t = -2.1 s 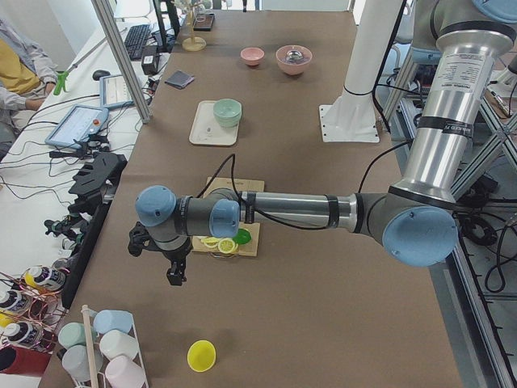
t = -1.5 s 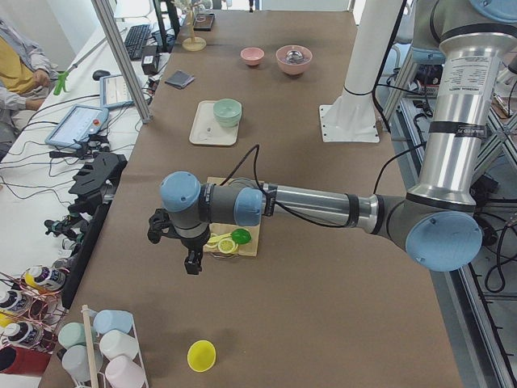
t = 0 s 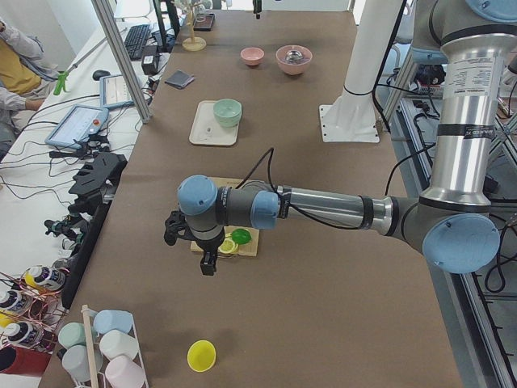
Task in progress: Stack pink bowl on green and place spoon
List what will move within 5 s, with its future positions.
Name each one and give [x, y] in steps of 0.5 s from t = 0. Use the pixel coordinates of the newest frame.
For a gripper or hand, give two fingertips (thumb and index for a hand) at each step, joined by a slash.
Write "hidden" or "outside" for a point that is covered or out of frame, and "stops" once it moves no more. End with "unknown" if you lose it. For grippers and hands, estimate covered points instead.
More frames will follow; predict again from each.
small pink bowl: [252, 56] [252, 56] [252, 56] [252, 56] [250, 56] [248, 57] [241, 61] [229, 70] [226, 84] [225, 97] [226, 100]
hand on the right: [1, 26]/[0, 23] [1, 28]/[0, 24] [1, 28]/[0, 24] [1, 28]/[0, 24] [1, 28]/[0, 24] [1, 28]/[0, 24] [1, 28]/[0, 24] [1, 28]/[0, 24] [1, 28]/[0, 24] [1, 29]/[2, 27] [5, 36]/[10, 39]
robot's left gripper: [213, 270]/[219, 241] [213, 269]/[218, 241] [213, 266]/[217, 237] [214, 264]/[218, 236] [214, 261]/[218, 233] [215, 251]/[216, 225] [215, 224]/[212, 201] [217, 204]/[214, 184] [221, 198]/[217, 181] [220, 202]/[217, 185] [221, 205]/[217, 189]
robot's right gripper: [260, 19]/[257, 14] [260, 23]/[258, 18] [256, 37]/[255, 31] [253, 49]/[252, 42] [252, 53]/[252, 49] [252, 52]/[252, 52] [240, 51]/[240, 51] [232, 64]/[233, 64] [233, 81]/[233, 81] [231, 92]/[231, 92] [232, 95]/[232, 95]

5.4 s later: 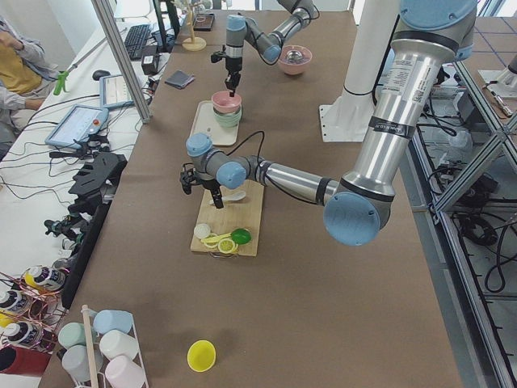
white spoon: [229, 197] [229, 197] [229, 197] [229, 197] [229, 197] [227, 178] [222, 145] [218, 113] [221, 109] [225, 111] [225, 112]
hand on the left: [41, 100]/[44, 105] outside outside outside [31, 113]/[33, 117] [31, 113]/[33, 117] [31, 113]/[33, 117] [31, 113]/[32, 117] [31, 113]/[32, 117] [31, 113]/[32, 117] outside
robot's left gripper: [221, 207]/[218, 192] [224, 206]/[221, 193] [225, 204]/[223, 195] [225, 201]/[224, 196] [225, 202]/[224, 197] [225, 198]/[224, 195] [217, 155]/[216, 152] [213, 114]/[212, 111] [215, 105]/[213, 102] [219, 110]/[211, 95] [217, 145]/[212, 127]
robot's right gripper: [232, 96]/[232, 95] [232, 96]/[233, 96] [231, 97]/[235, 94] [230, 95]/[237, 89] [231, 93]/[238, 88] [232, 90]/[239, 85] [231, 71]/[239, 68] [231, 48]/[237, 45] [232, 43]/[237, 40] [232, 42]/[237, 40] [233, 33]/[236, 30]

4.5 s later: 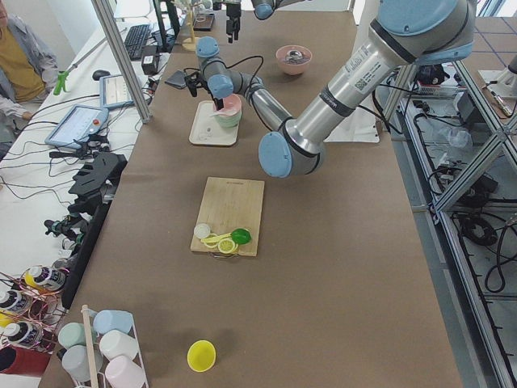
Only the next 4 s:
robot's left gripper: [219, 111]/[211, 96] [216, 150]/[212, 131] [211, 209]/[216, 188] [207, 252]/[219, 228] [208, 265]/[219, 240] [208, 263]/[217, 238] [206, 255]/[216, 230] [205, 251]/[216, 226] [205, 249]/[216, 224]
robot's right gripper: [232, 42]/[237, 39] [233, 32]/[236, 28] [240, 17]/[240, 12] [241, 15]/[241, 10] stops

